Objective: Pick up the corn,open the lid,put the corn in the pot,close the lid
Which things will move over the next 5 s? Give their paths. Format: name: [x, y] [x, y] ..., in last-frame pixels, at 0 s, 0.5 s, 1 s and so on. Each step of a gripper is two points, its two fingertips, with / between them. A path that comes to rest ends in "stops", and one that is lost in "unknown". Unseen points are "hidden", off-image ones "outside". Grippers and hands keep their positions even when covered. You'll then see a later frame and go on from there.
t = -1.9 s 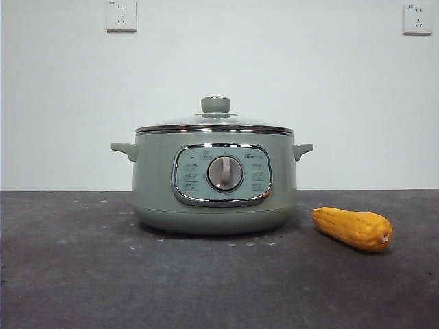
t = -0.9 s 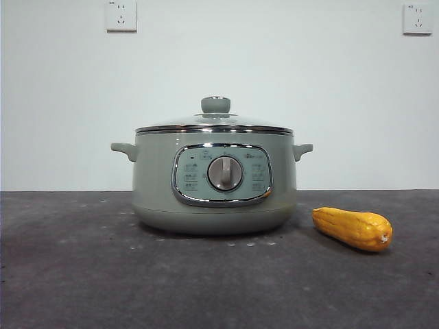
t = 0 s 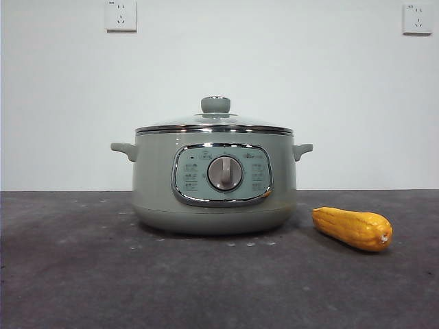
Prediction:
yellow corn cob: [353, 229] [353, 229] [353, 229] [357, 228] [371, 112] hidden hidden hidden hidden hidden hidden
left gripper: outside outside outside outside outside [133, 7]/[170, 1] [191, 73]/[230, 55] [197, 98]/[233, 85] [201, 112]/[235, 102] [201, 112]/[235, 106] [201, 109]/[233, 107]
right gripper: outside outside [325, 199]/[387, 208] [346, 235]/[375, 228] [358, 120]/[388, 112] outside outside outside outside outside outside

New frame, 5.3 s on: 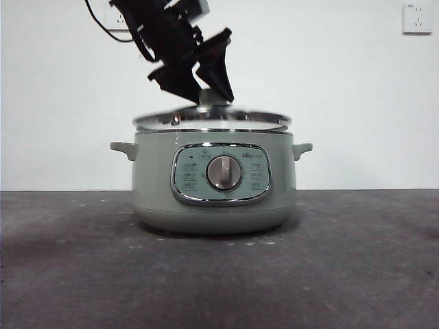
yellow corn cob: hidden [399, 1] [255, 52] hidden hidden hidden hidden hidden hidden hidden hidden
glass pot lid with green knob: [212, 113] [163, 8] [86, 2] [49, 6] [41, 0] [46, 0] [100, 13] [163, 27] [207, 97] [213, 118] [215, 119]
left gripper: [201, 104]/[232, 101] outside outside outside outside outside outside [155, 8]/[190, 2] [194, 86]/[226, 82] [203, 110]/[234, 108] [203, 111]/[234, 109]
right gripper: outside outside [243, 54]/[269, 58] [205, 148]/[230, 149] [197, 177]/[230, 181] [196, 104]/[231, 112] outside outside outside outside outside

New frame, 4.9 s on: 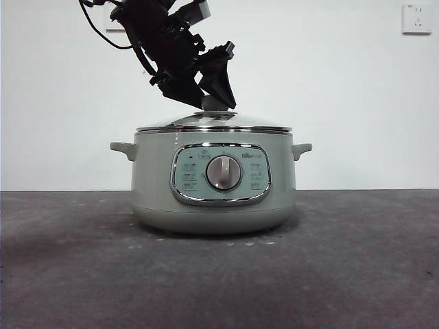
left gripper: [204, 110]/[235, 108] [202, 112]/[234, 111] [202, 112]/[235, 111] [202, 110]/[238, 105] [190, 63]/[224, 55] [169, 9]/[204, 0] outside outside outside outside outside

